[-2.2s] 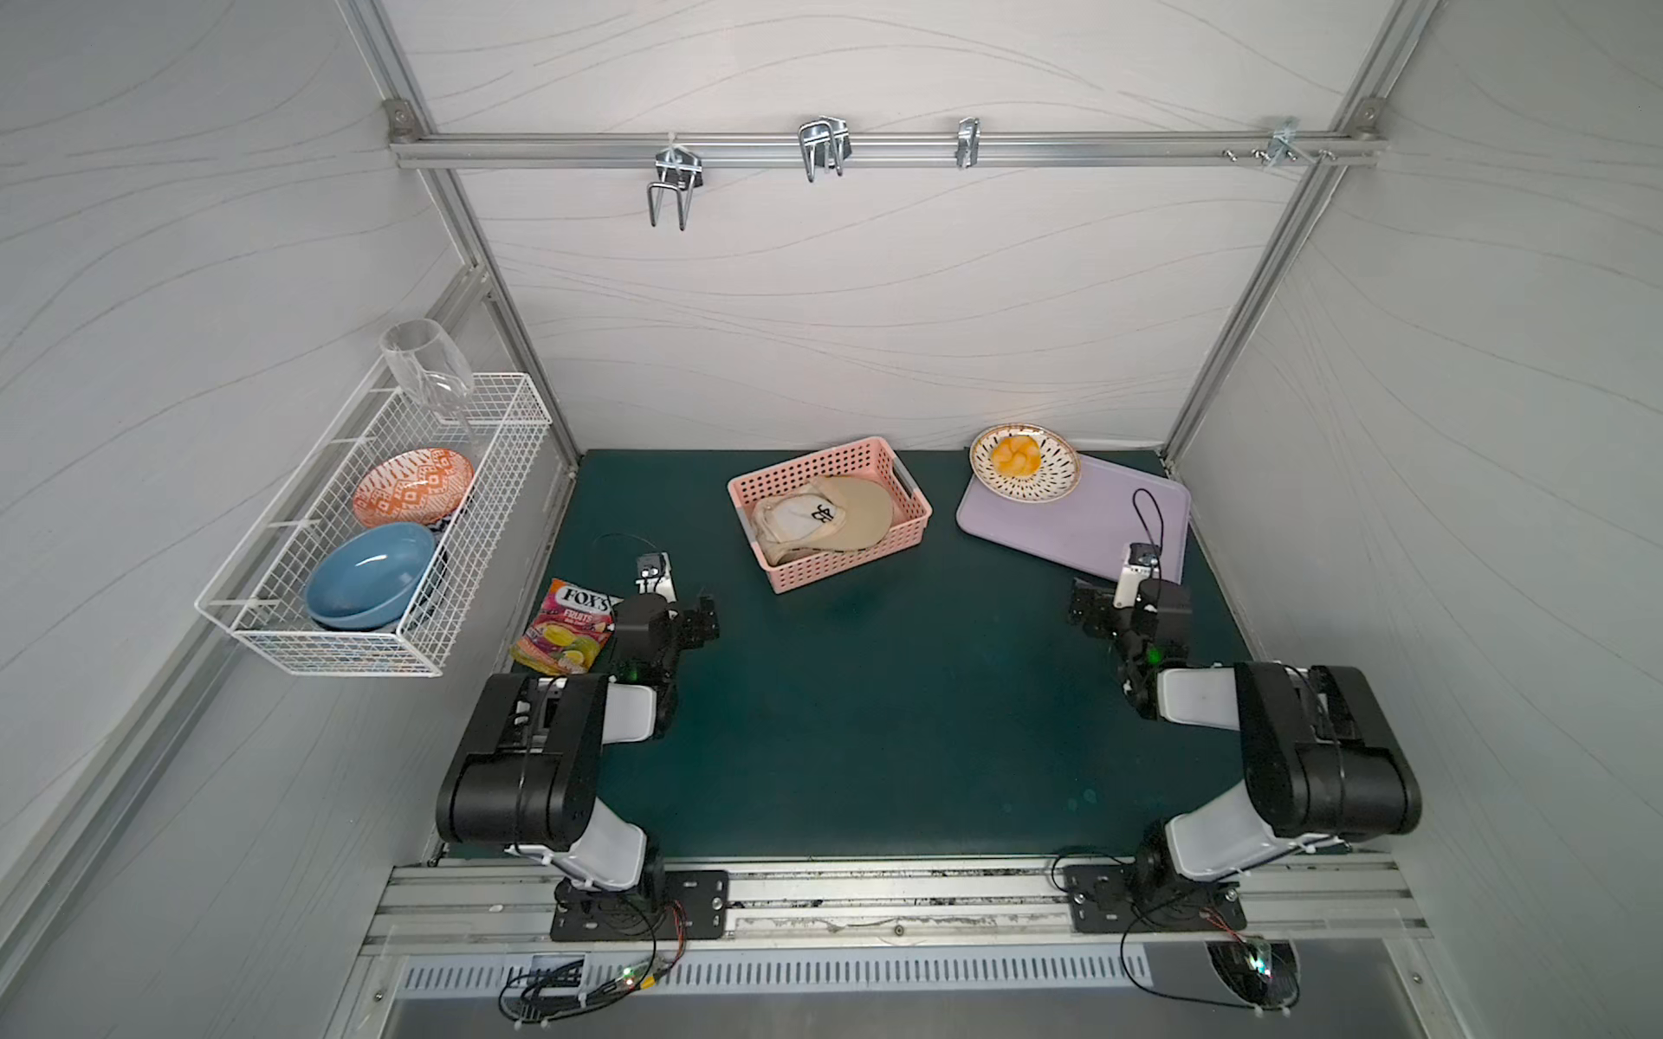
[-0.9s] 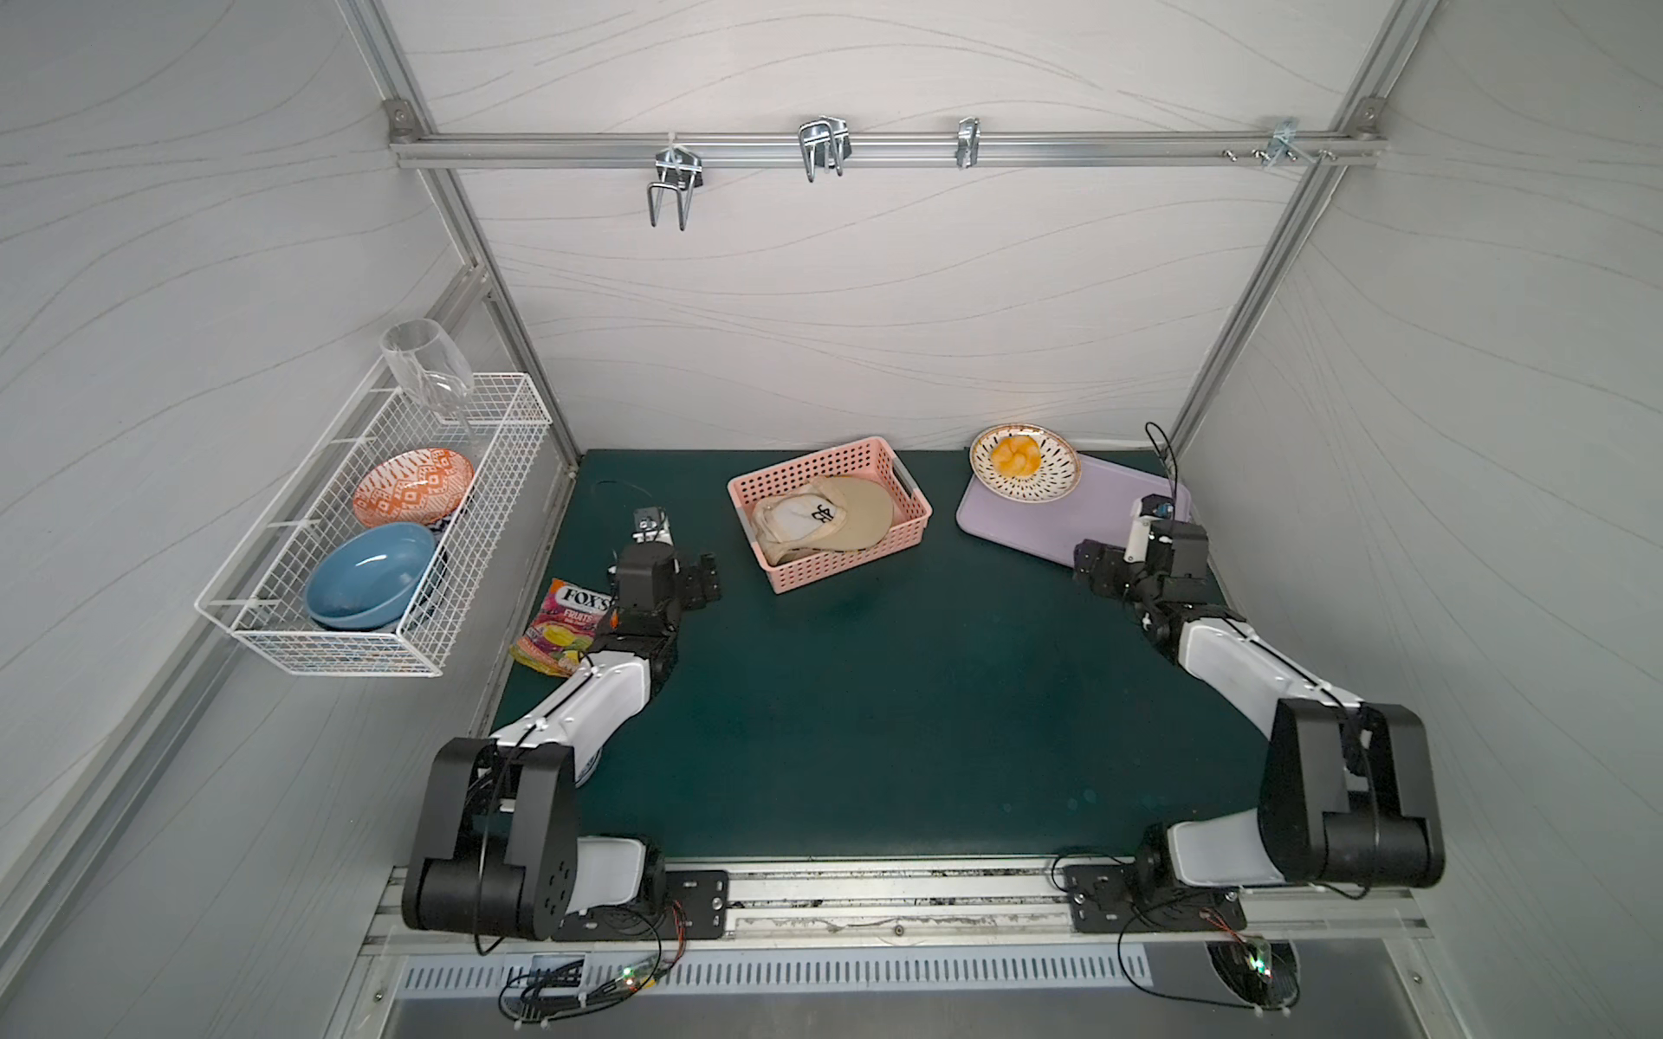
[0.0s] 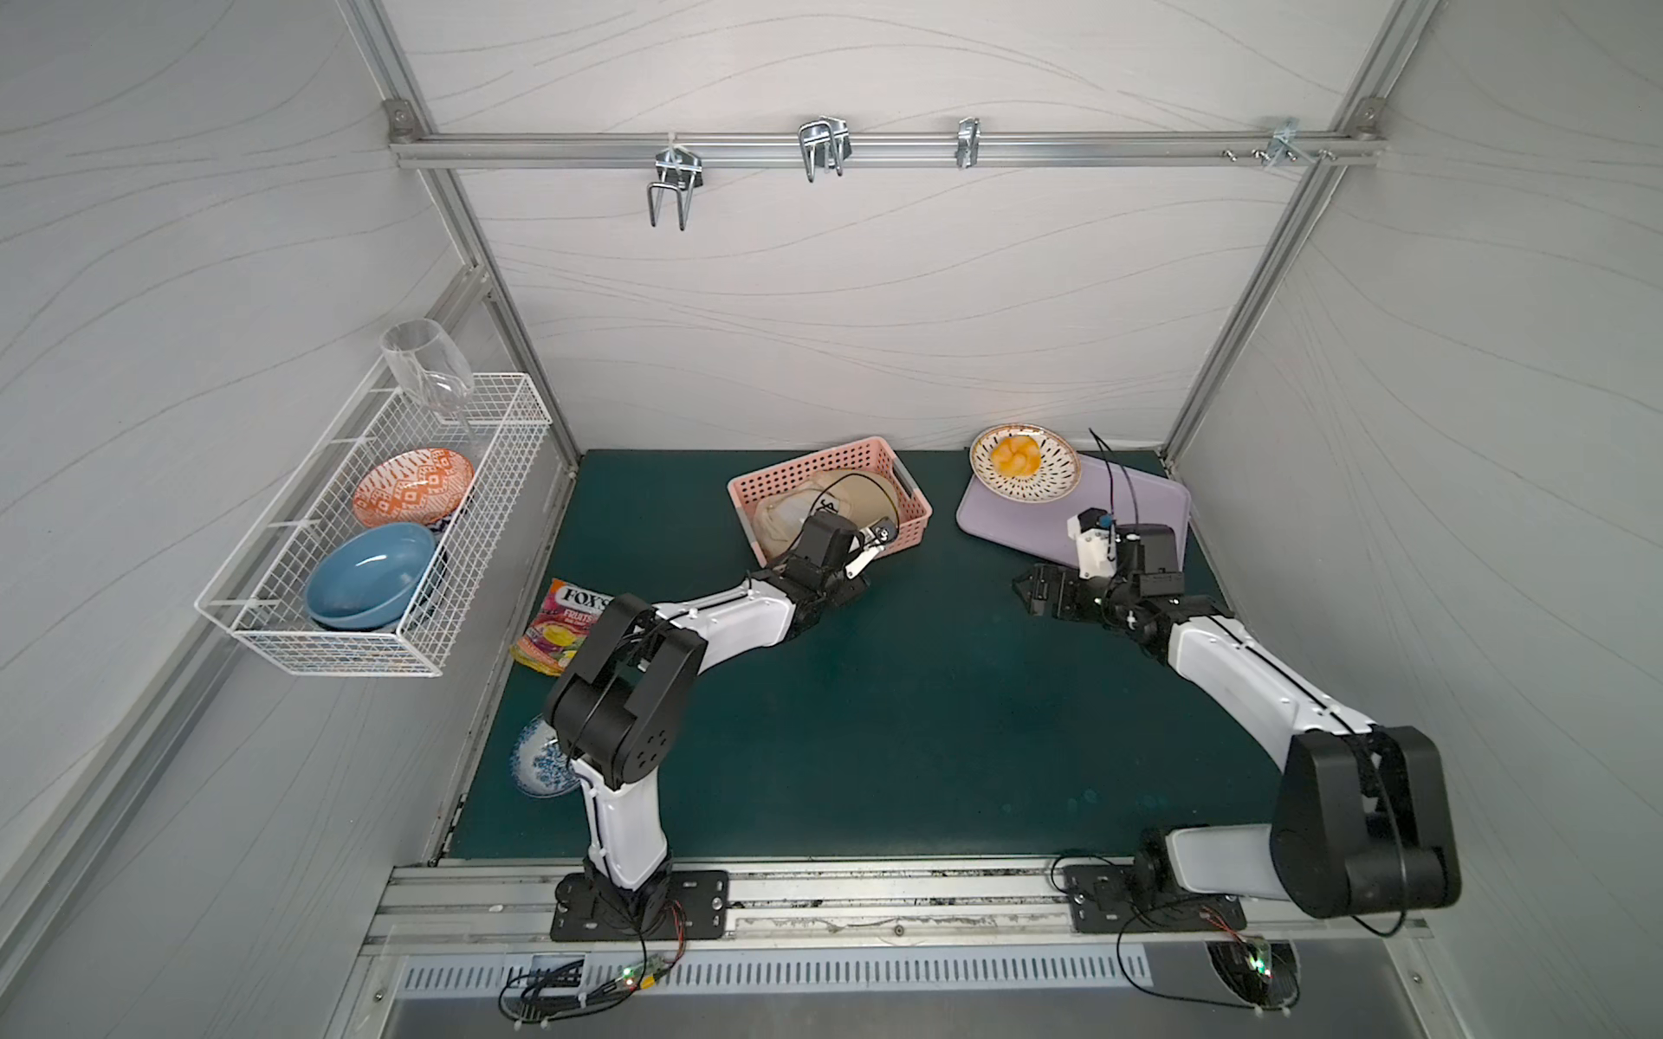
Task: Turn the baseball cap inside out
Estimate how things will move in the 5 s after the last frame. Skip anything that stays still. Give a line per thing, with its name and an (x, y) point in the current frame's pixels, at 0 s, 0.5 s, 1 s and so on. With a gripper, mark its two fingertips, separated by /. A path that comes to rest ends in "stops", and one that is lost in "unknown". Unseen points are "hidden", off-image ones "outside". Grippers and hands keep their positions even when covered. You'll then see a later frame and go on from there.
beige baseball cap: (824, 517) (825, 516) (832, 509) (836, 496) (845, 471) (878, 539) (898, 633) (899, 653) stops
robot's left gripper: (835, 540)/(856, 570) (845, 534)/(867, 569) (869, 540)/(873, 547) (870, 524)/(872, 527) (845, 445)/(848, 448) (858, 495)/(862, 497) (871, 598)/(873, 599) (858, 625)/(860, 627) (848, 624)/(850, 626) stops
robot's right gripper: (1016, 583)/(1066, 588) (1013, 586)/(1063, 590) (1013, 586)/(1063, 590) (1012, 587)/(1062, 591) (1001, 575)/(1043, 575) (980, 581)/(1014, 566) (935, 656)/(966, 638) (913, 658)/(933, 650) (894, 665)/(923, 652) (900, 675)/(936, 659) (910, 661)/(912, 660)

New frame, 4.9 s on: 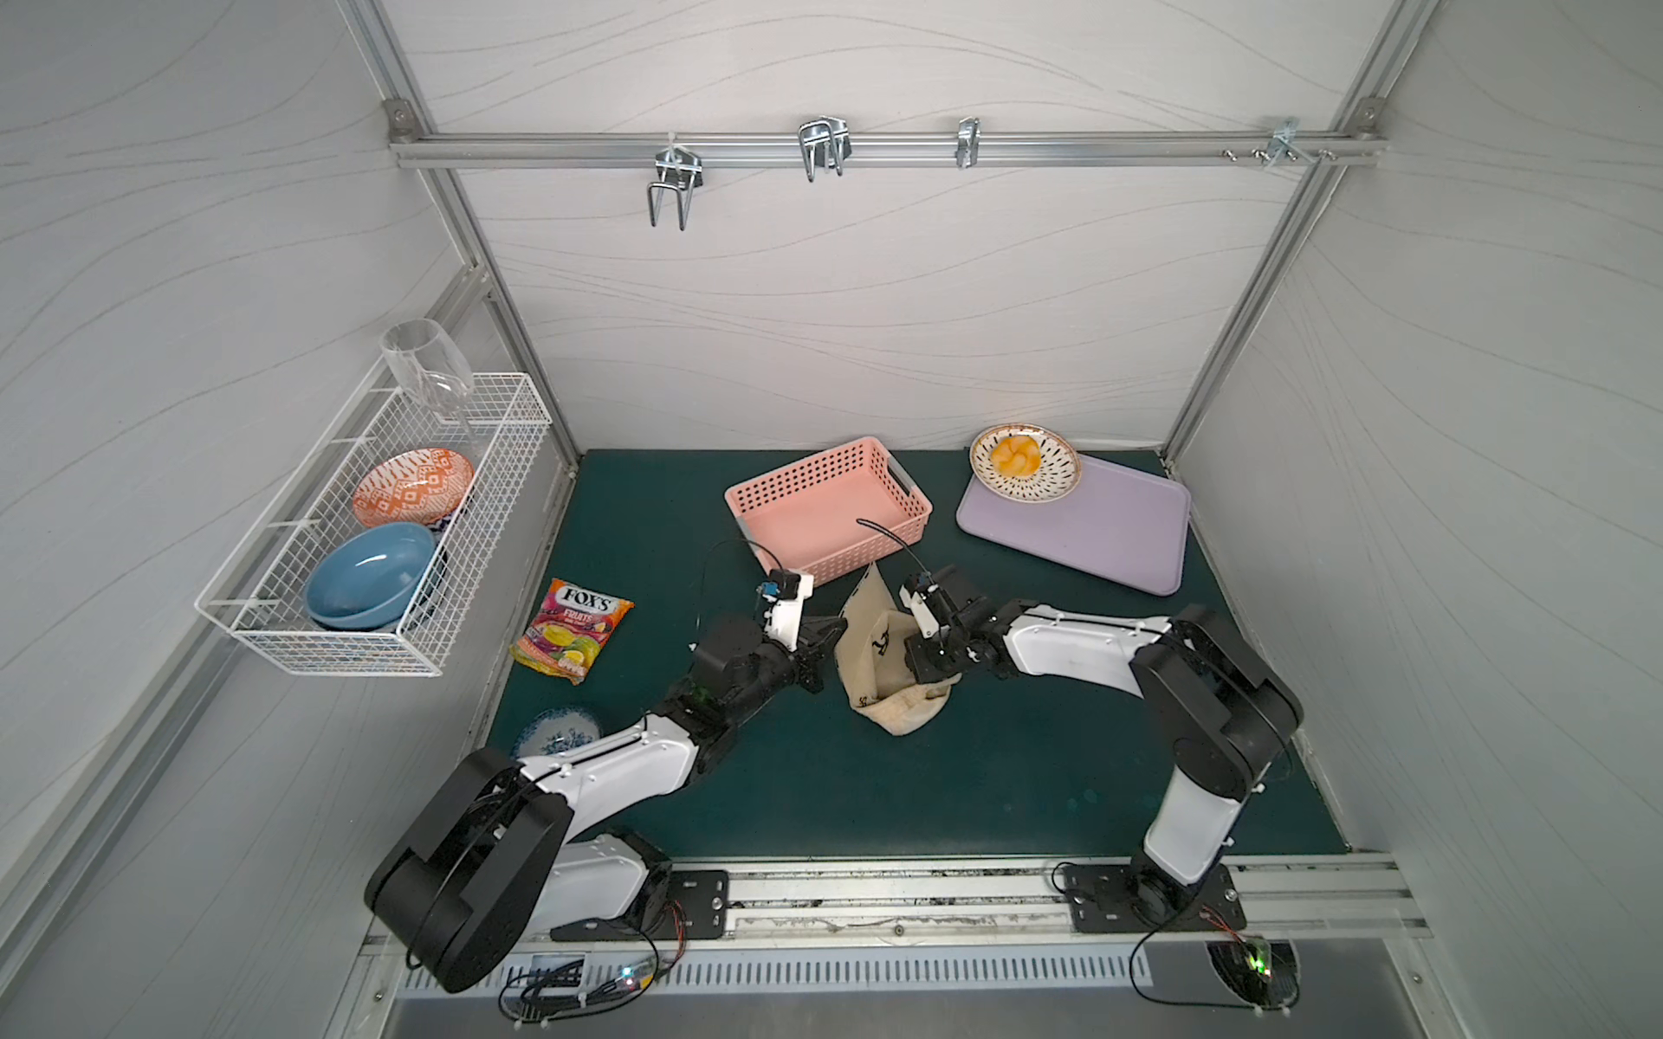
beige baseball cap: (894, 655) (901, 638) (909, 629) (896, 642) (883, 649) (876, 644) (876, 644) (870, 639) (851, 621) stops
robot's left gripper: (845, 623)/(848, 624) (823, 618)/(825, 619) (822, 612)/(824, 613) (818, 623)/(821, 623) (813, 628)/(815, 628) (813, 619)/(816, 619) (816, 621)/(819, 622) (810, 616)/(813, 616) (776, 599)/(778, 597) (766, 619)/(768, 616) (765, 620)/(766, 617)
robot's right gripper: (907, 662)/(917, 659) (946, 637)/(948, 637) (967, 620)/(968, 620) (940, 641)/(963, 634) (929, 667)/(963, 649) (904, 721)/(919, 676) (898, 724)/(901, 674) (897, 690)/(897, 689) (900, 631)/(901, 629) (921, 591)/(923, 589) (926, 602)/(956, 586)

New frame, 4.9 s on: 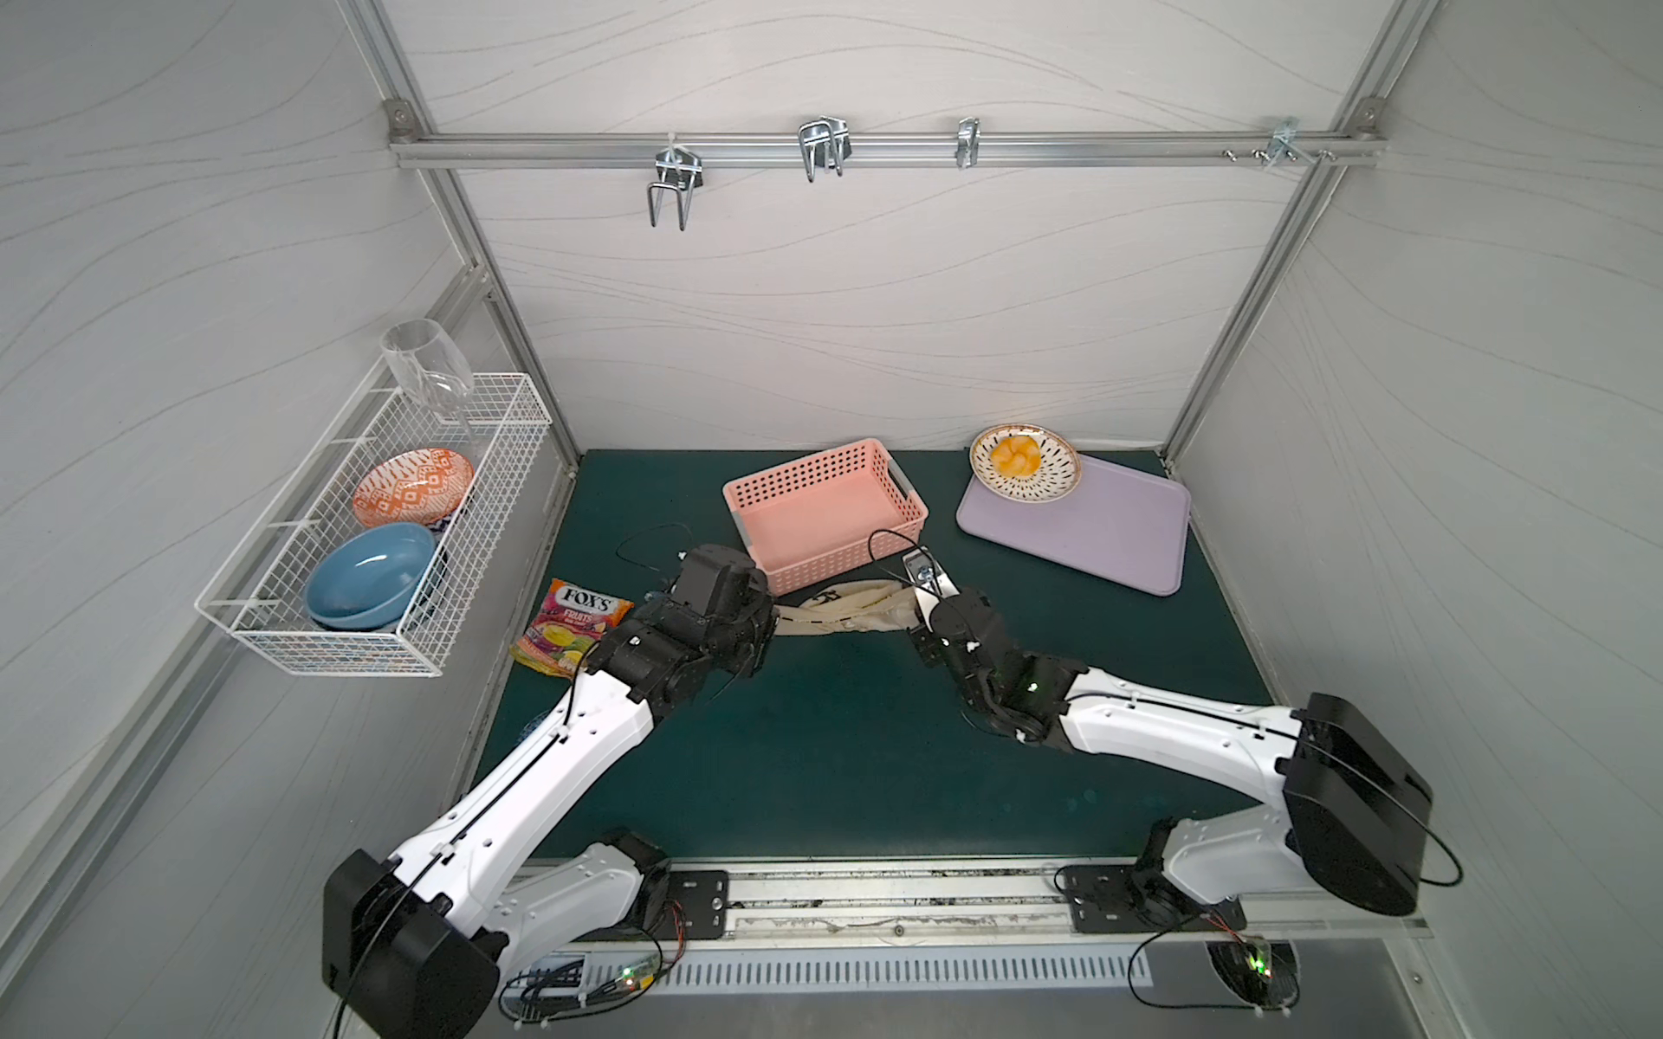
beige baseball cap: (844, 610) (843, 632) (841, 636) (839, 634) (860, 623) (899, 623) (895, 631) (882, 634) (875, 636) (876, 646) (872, 654)
robot's left gripper: (773, 613)/(774, 609) (753, 633)/(755, 630) (756, 631)/(757, 628) (757, 629)/(758, 626) (740, 594)/(797, 562) (773, 564)/(813, 579) (837, 579)/(845, 595) (839, 589)/(840, 590) (834, 592)/(836, 594) (847, 595)/(849, 596) (815, 618)/(818, 618)
robot's right gripper: (929, 586)/(939, 581) (931, 648)/(968, 603) (858, 683)/(873, 623) (825, 640)/(828, 626) (875, 602)/(876, 598) (927, 596)/(928, 593) (923, 604)/(923, 601) (927, 625)/(937, 601) (936, 624)/(936, 623) (951, 614)/(952, 613) (933, 628)/(954, 609)

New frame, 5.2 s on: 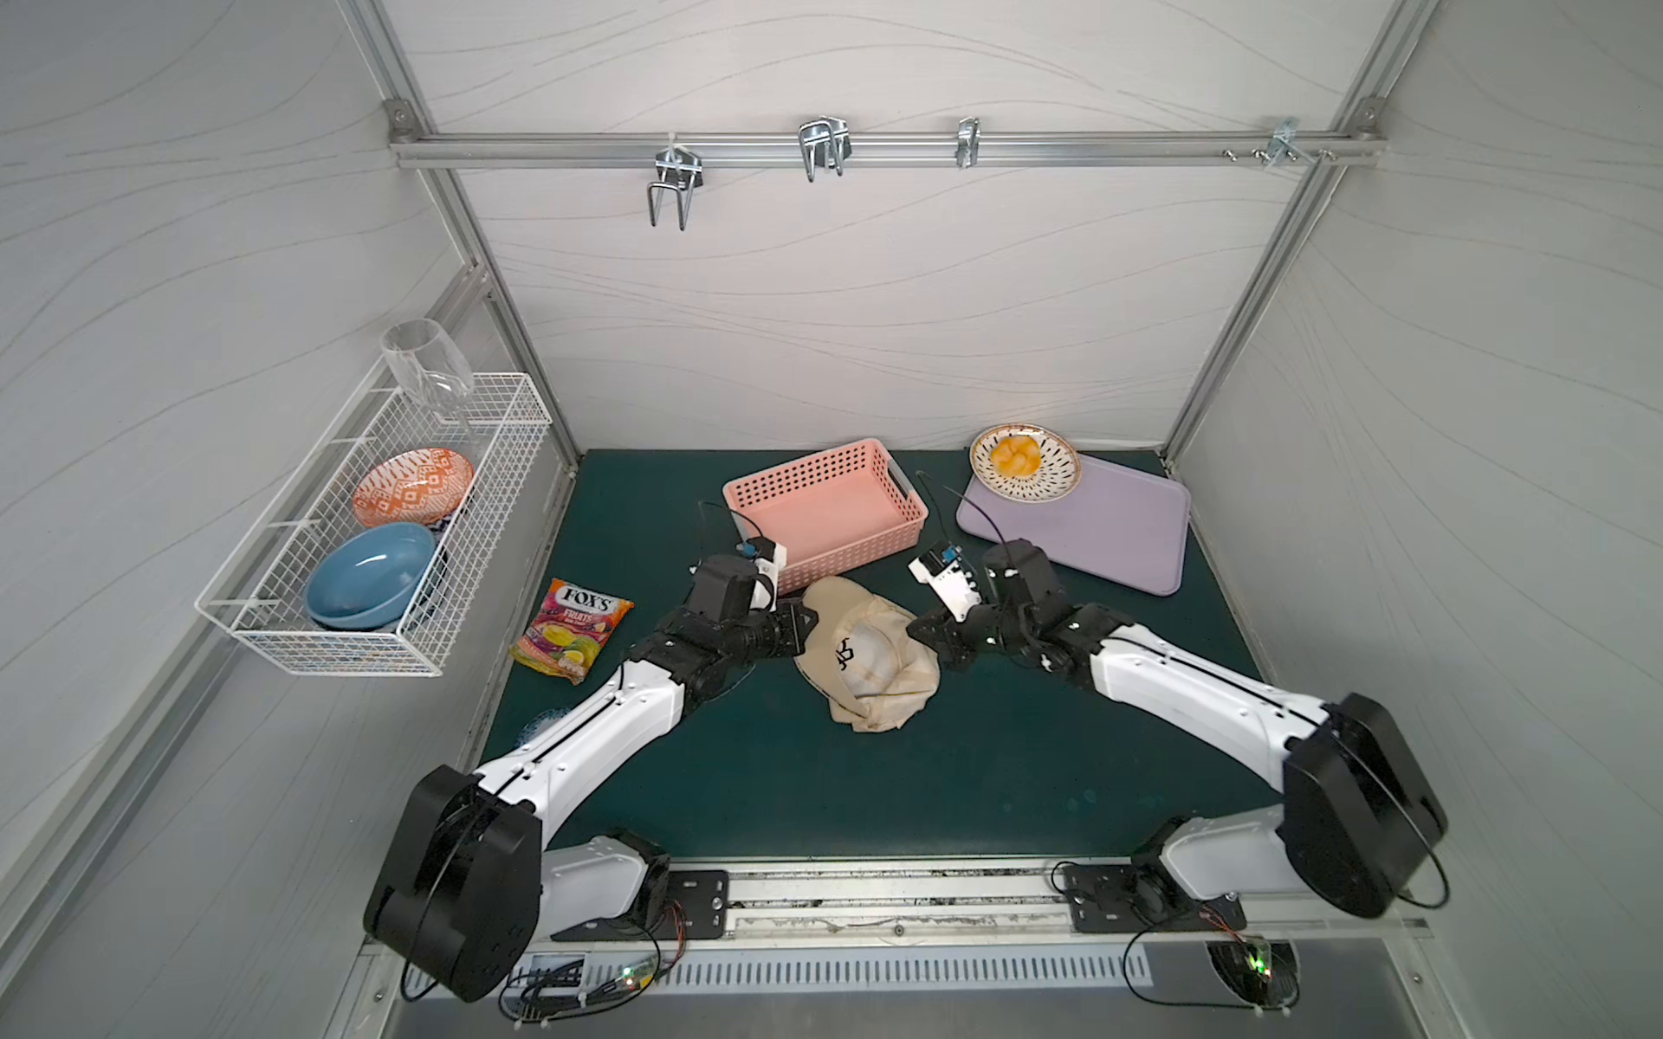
beige baseball cap: (868, 655) (865, 657) (857, 655) (850, 652) (850, 652) (850, 647) (850, 627) (841, 631) (839, 631) (837, 630) (841, 614)
robot's left gripper: (816, 618)/(818, 618) (822, 621)/(824, 622) (816, 616)/(818, 616) (810, 612)/(813, 613) (811, 612)/(813, 612) (808, 611)/(811, 611) (795, 593)/(799, 593) (803, 596)/(805, 597) (795, 599)/(798, 600) (794, 600)/(797, 600) (786, 589)/(789, 589)
robot's right gripper: (910, 630)/(912, 627) (855, 644)/(856, 644) (854, 644)/(860, 640) (919, 621)/(937, 618) (906, 648)/(923, 644) (913, 640)/(913, 640) (929, 617)/(930, 616) (933, 612)/(951, 607) (906, 662)/(922, 660) (854, 633)/(857, 633) (849, 645)/(862, 642)

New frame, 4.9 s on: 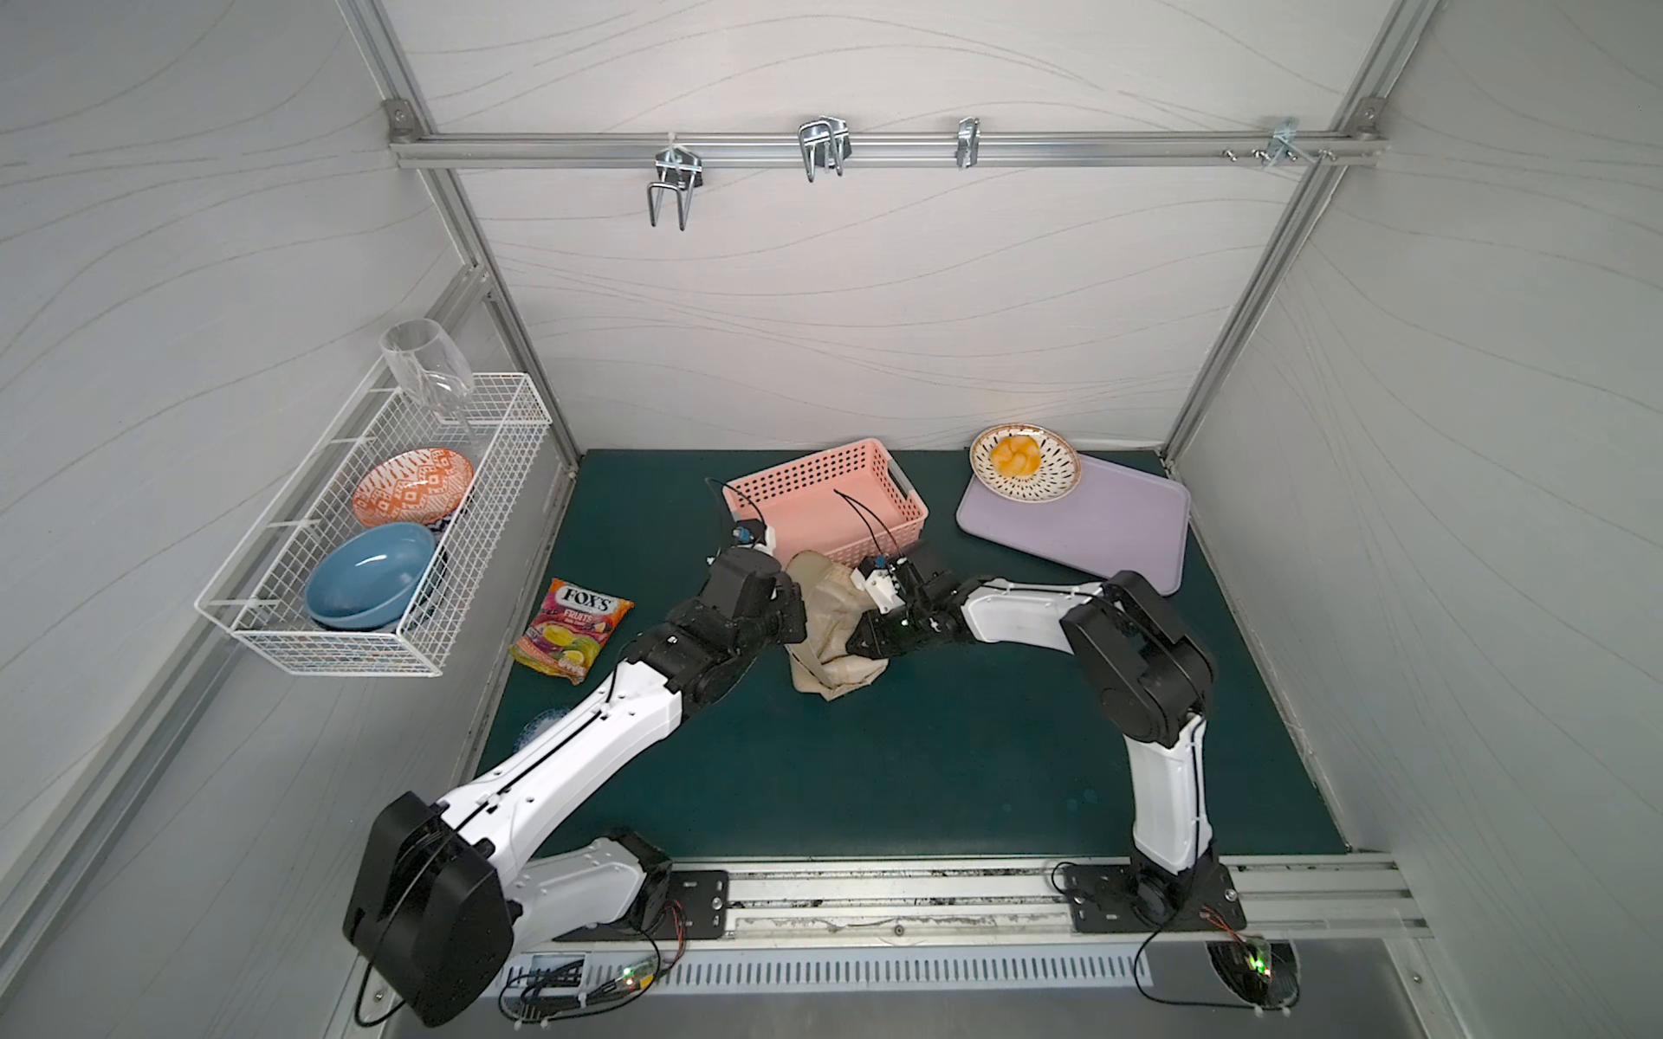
beige baseball cap: (837, 626) (858, 568) (871, 531) (882, 501) (888, 496) (887, 511) (888, 539) (893, 563) (901, 576) (894, 575) (877, 563)
robot's left gripper: (792, 594)/(795, 594) (796, 558)/(798, 558) (806, 492)/(808, 492) (781, 467)/(781, 468) (786, 477)/(786, 478) (788, 491)/(789, 492) (816, 520)/(818, 521) (824, 537)/(826, 538) (841, 543)/(842, 544) (843, 545)/(845, 546) (831, 532)/(833, 533)
robot's right gripper: (848, 647)/(854, 646) (912, 601)/(930, 601) (985, 566)/(993, 561) (997, 559)/(996, 545) (976, 575)/(967, 548) (963, 539)/(963, 539) (958, 541)/(986, 538) (988, 545)/(1007, 545) (946, 567)/(966, 552) (971, 544)/(981, 540) (996, 534)/(1032, 524)

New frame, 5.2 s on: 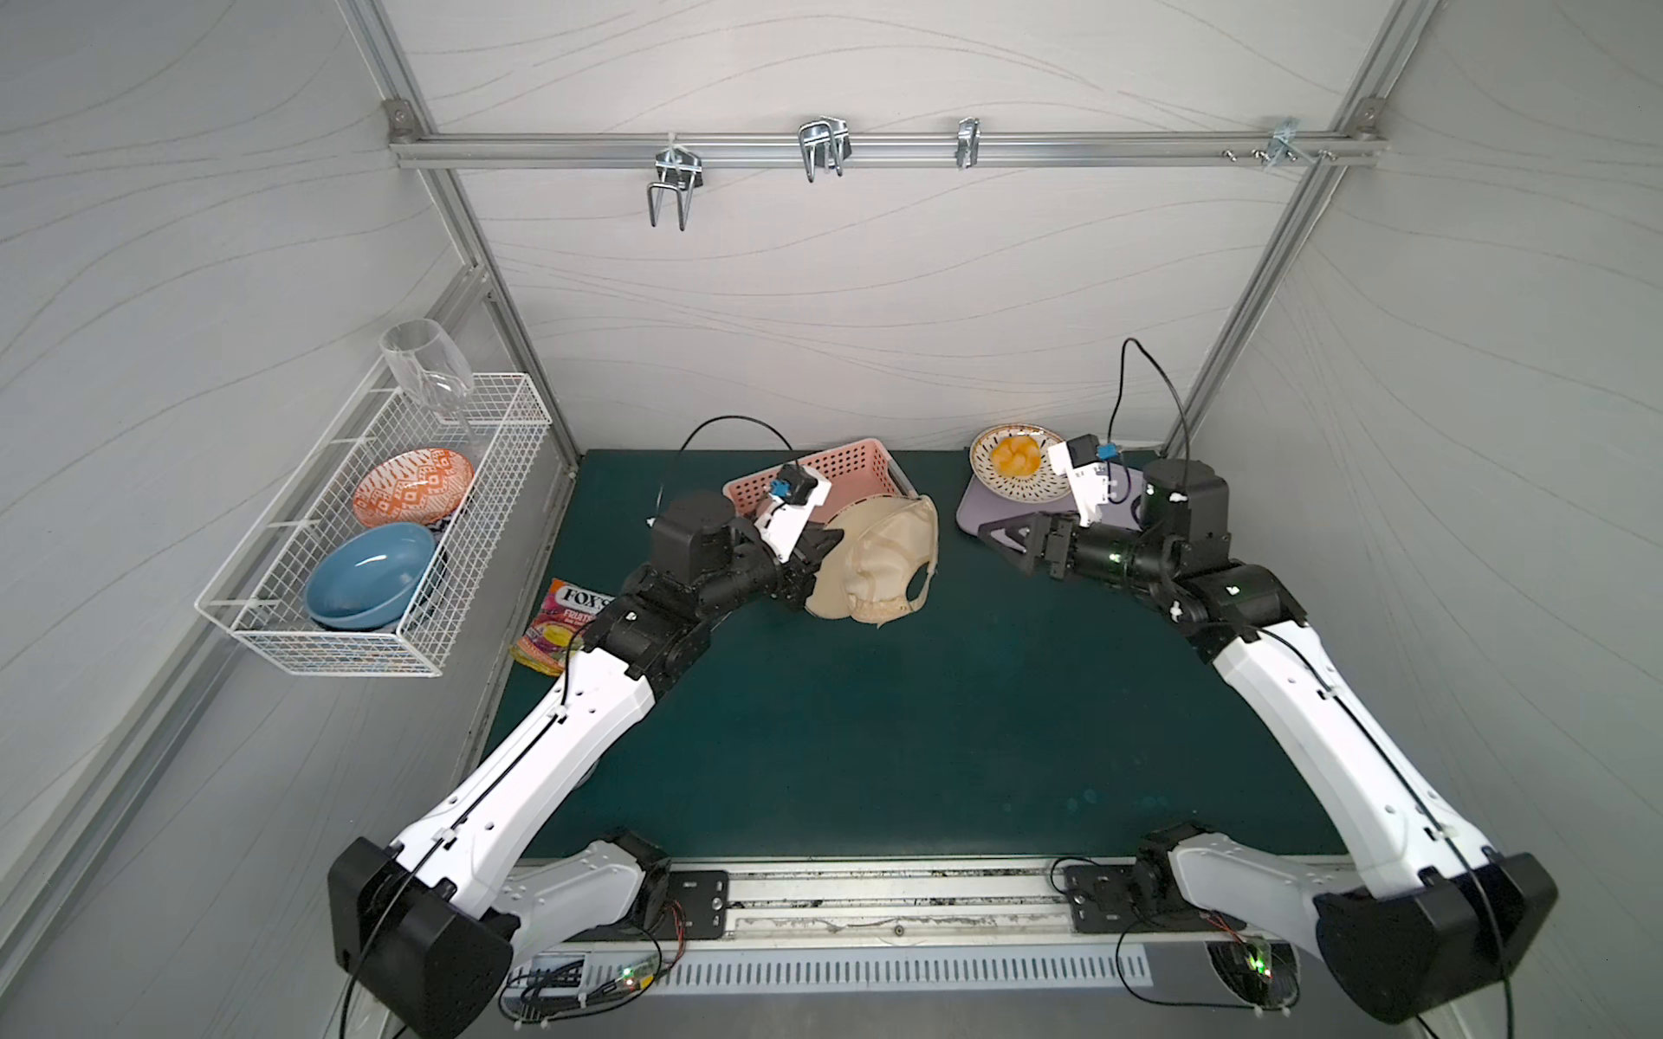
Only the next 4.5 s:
beige baseball cap: (870, 558) (888, 539) (886, 548) (852, 599) (819, 649) (825, 662) (832, 674) (839, 686) stops
robot's left gripper: (841, 532)/(843, 534) (893, 555)/(895, 558) (904, 552)/(905, 555) (799, 508)/(858, 574) (757, 508)/(823, 550) (745, 513)/(813, 548) (752, 514)/(819, 547) (731, 512)/(804, 538) (608, 581)/(680, 566) (601, 615)/(666, 601)
robot's right gripper: (982, 530)/(1007, 527) (956, 511)/(964, 535) (931, 528)/(935, 541) (930, 566)/(930, 567) (866, 650)/(866, 650) (858, 681)/(858, 681) (891, 688)/(896, 693) (929, 665)/(960, 662) (1036, 575)/(1090, 584) (1089, 585)/(1150, 599)

